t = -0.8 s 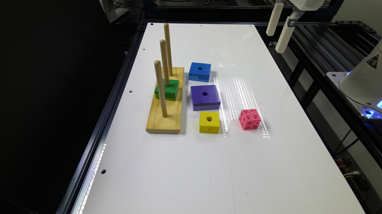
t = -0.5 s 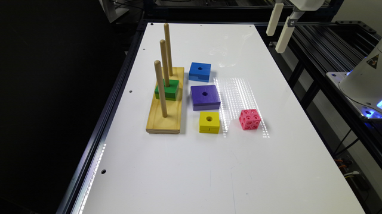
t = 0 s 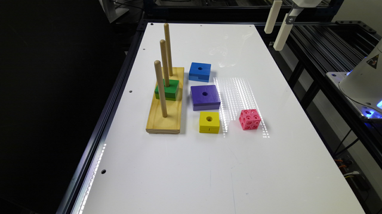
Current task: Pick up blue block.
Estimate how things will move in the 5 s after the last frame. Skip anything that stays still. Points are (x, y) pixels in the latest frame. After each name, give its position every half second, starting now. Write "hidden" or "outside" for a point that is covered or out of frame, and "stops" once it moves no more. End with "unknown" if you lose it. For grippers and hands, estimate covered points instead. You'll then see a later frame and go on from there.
gripper: (270, 39) (266, 35) (252, 33) (242, 29) (235, 25) (226, 27) (225, 31) (220, 35) (214, 37) (213, 44) (209, 44)

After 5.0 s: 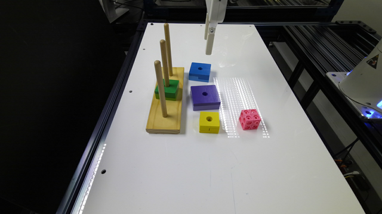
blue block: (200, 72) (200, 72) (200, 72) (200, 72) (200, 72) (200, 72) (200, 71) (200, 71) (201, 65) (203, 49) (205, 34)
gripper: (209, 44) (203, 47) (203, 56) (203, 59) (202, 64) (200, 66) (200, 72) (199, 72) (199, 64) (201, 48) (202, 37)

